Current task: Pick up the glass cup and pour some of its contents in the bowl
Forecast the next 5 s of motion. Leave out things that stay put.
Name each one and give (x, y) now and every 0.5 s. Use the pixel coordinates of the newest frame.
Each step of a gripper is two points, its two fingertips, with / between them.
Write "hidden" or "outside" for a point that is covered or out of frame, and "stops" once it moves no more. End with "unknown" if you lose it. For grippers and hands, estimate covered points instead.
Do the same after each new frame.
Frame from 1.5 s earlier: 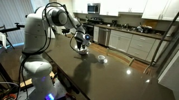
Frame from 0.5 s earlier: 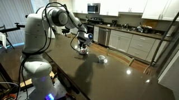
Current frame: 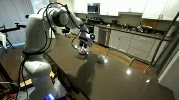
clear glass cup: (82, 49) (82, 49) (82, 48) (83, 48) (83, 49) (84, 49) (84, 49) (86, 50) (88, 50) (90, 50) (94, 52)
gripper: (84, 47)/(84, 42) (84, 46)/(85, 41) (85, 46)/(86, 41) (85, 46)/(87, 42) (84, 46)/(86, 42) (84, 47)/(87, 43) (84, 48)/(87, 44) (87, 48)/(90, 45) (89, 49)/(92, 46) (91, 49)/(95, 46) (95, 49)/(99, 46)

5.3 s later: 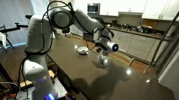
clear glass cup: (97, 53) (100, 56) (101, 58) (101, 59) (102, 59) (103, 61) hidden hidden hidden hidden hidden
gripper: (97, 50)/(101, 46) (100, 52)/(105, 49) (101, 53)/(106, 51) (101, 53)/(106, 51) (101, 54)/(106, 52) (101, 56)/(106, 54) (101, 58)/(107, 57) (101, 61)/(107, 60) (101, 61)/(107, 61) stops

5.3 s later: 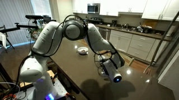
gripper: (101, 62)/(107, 62) (102, 62)/(108, 62) (102, 63)/(109, 63) (103, 64)/(110, 63) (102, 64)/(108, 62) (102, 64)/(108, 62) (104, 65)/(111, 62) (108, 61)/(114, 57) (108, 57)/(111, 51) (103, 56)/(104, 49) (102, 56)/(103, 49)

